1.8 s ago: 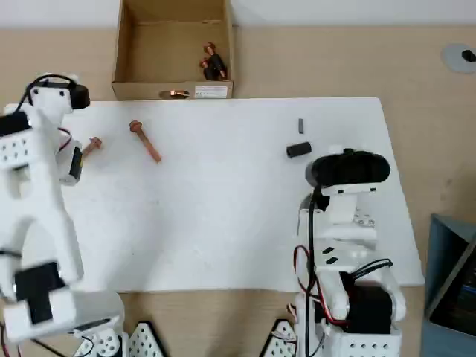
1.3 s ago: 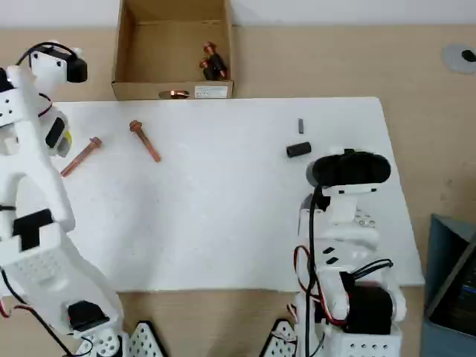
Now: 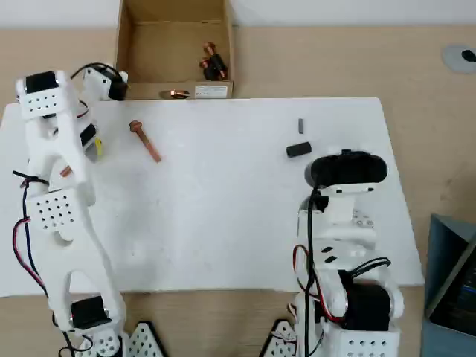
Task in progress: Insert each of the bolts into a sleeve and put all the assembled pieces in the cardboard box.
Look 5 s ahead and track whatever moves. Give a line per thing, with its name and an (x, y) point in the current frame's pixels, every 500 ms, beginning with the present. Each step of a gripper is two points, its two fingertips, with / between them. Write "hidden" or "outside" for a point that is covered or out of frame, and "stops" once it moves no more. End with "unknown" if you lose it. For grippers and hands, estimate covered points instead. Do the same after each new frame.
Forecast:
copper bolt: (82, 156) (83, 152) (86, 153) (95, 177) (105, 192) (110, 192) (118, 193) (146, 197) (164, 203) (164, 210) (167, 213)
left gripper: (80, 144)/(97, 154) (82, 141)/(95, 149) (86, 143)/(94, 148) (94, 160)/(104, 162) (99, 173)/(110, 173) (95, 181)/(109, 176) (100, 187)/(113, 180) (127, 192)/(141, 183) (143, 196)/(159, 187) (143, 202)/(159, 192) (148, 205)/(163, 196)
right gripper: (326, 207)/(340, 207) (327, 206)/(341, 206) (327, 208)/(340, 208) (321, 219)/(335, 217) (305, 222)/(319, 218) (268, 227)/(282, 219) (229, 240)/(241, 228) (200, 248)/(213, 233) (191, 246)/(205, 229) stops

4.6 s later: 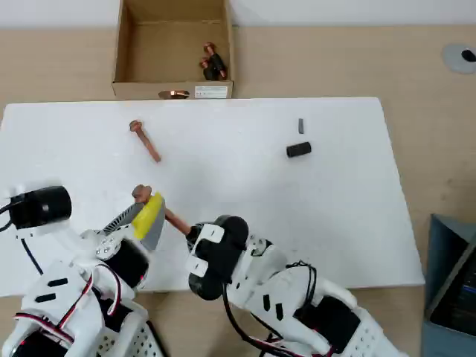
copper bolt: (164, 212) (168, 214) (174, 218) (181, 225) (188, 232) (200, 230) (215, 223) (231, 216) hidden hidden hidden
left gripper: (143, 203)/(158, 193) (149, 205)/(164, 197) (155, 210)/(172, 202) (163, 218)/(180, 212) (170, 225)/(189, 222) (159, 225)/(176, 222) (136, 219)/(149, 217) (113, 213)/(121, 211) (100, 224)/(110, 221) (93, 231)/(103, 229) (94, 234)/(103, 232)
right gripper: (190, 245)/(203, 227) (190, 244)/(203, 226) (190, 244)/(202, 226) (190, 244)/(202, 226) (190, 245)/(202, 227) (198, 241)/(211, 224) (213, 235)/(226, 219) (228, 228)/(240, 213) (247, 178)/(260, 167) (238, 121)/(252, 113) (198, 67)/(211, 58)

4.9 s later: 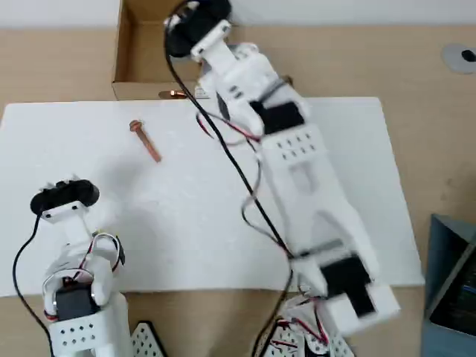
copper bolt: hidden hidden (196, 59) hidden hidden hidden (199, 75) stops
black sleeve: hidden hidden (196, 54) hidden hidden hidden (197, 73) stops
right gripper: (199, 68)/(212, 60) (194, 63)/(206, 53) (191, 63)/(203, 49) (190, 67)/(205, 50) (194, 65)/(210, 48) (218, 58)/(235, 44) (253, 50)/(271, 39) (317, 67)/(338, 65) (311, 112)/(331, 115) (305, 120)/(325, 125) (300, 128)/(319, 135)

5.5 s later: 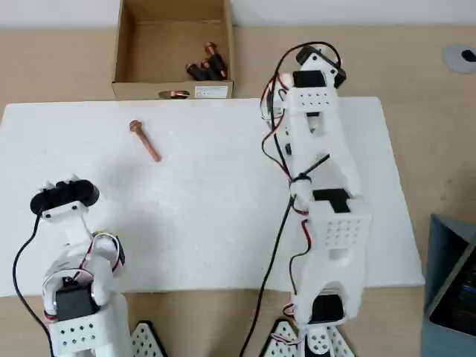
black sleeve: (298, 150) (298, 150) (299, 150) (301, 151) (303, 152) (300, 143) (324, 109) hidden hidden hidden hidden
left gripper: (94, 234)/(103, 232) (94, 234)/(103, 232) (94, 234)/(103, 232) (94, 234)/(103, 232) (94, 234)/(103, 232) (94, 234)/(103, 232) (94, 234)/(103, 232) (94, 234)/(103, 232) (94, 234)/(103, 232) (84, 216)/(94, 214) (106, 195)/(119, 190)
right gripper: (295, 136)/(312, 145) (297, 132)/(314, 143) (298, 131)/(316, 143) (299, 137)/(313, 149) (300, 144)/(311, 156) (297, 136)/(306, 149) (320, 102)/(329, 115) (351, 94)/(364, 103) (353, 152)/(367, 157) (339, 199)/(354, 202) (337, 206)/(352, 208)

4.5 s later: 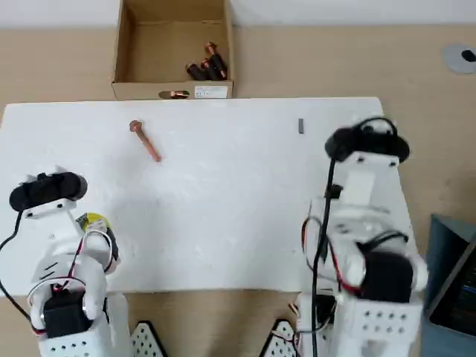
copper bolt: (145, 141) (145, 141) (145, 141) (145, 141) (145, 141) (145, 141) (146, 141) (142, 130) (142, 118) (135, 159) (132, 180)
left gripper: (84, 216)/(94, 214) (106, 195)/(119, 190) (117, 153)/(132, 144) (126, 135)/(141, 125) (128, 139)/(145, 128) (129, 140)/(147, 130) (135, 138)/(147, 130) (131, 123)/(142, 116) (130, 105)/(141, 99) (123, 141)/(135, 135) (118, 163)/(131, 156)
right gripper: (339, 199)/(354, 202) (337, 206)/(352, 208) (345, 207)/(360, 211) (353, 208)/(368, 213) (356, 208)/(370, 213) (356, 208)/(370, 213) (356, 208)/(370, 213) (362, 202)/(377, 206) (359, 203)/(374, 205) (343, 212)/(359, 211) (305, 211)/(320, 207)

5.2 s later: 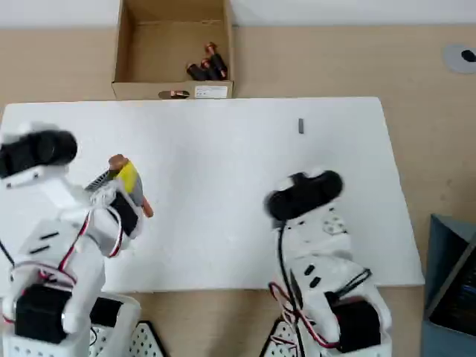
copper bolt: (132, 185) (159, 192) (166, 187) (175, 192) (181, 195) (184, 201) (185, 197) (183, 189) (183, 193) (188, 202) (190, 208)
black sleeve: hidden (223, 218) (208, 221) (203, 222) (204, 222) (204, 222) (204, 220) (204, 216) stops
left gripper: (116, 170)/(129, 161) (143, 179)/(159, 171) (145, 175)/(162, 166) (154, 179)/(172, 170) (161, 184)/(178, 176) (167, 191)/(186, 187) (169, 187)/(187, 182) (166, 179)/(184, 174) (166, 183)/(184, 176) (170, 193)/(187, 185) (172, 199)/(190, 190)
right gripper: (286, 210)/(301, 204) (217, 225)/(231, 211) (202, 228)/(216, 213) (197, 230)/(211, 213) (198, 230)/(211, 213) (198, 230)/(211, 213) (198, 228)/(212, 211) (199, 226)/(213, 208) (199, 224)/(212, 207) (197, 224)/(210, 205) (196, 223)/(209, 205)

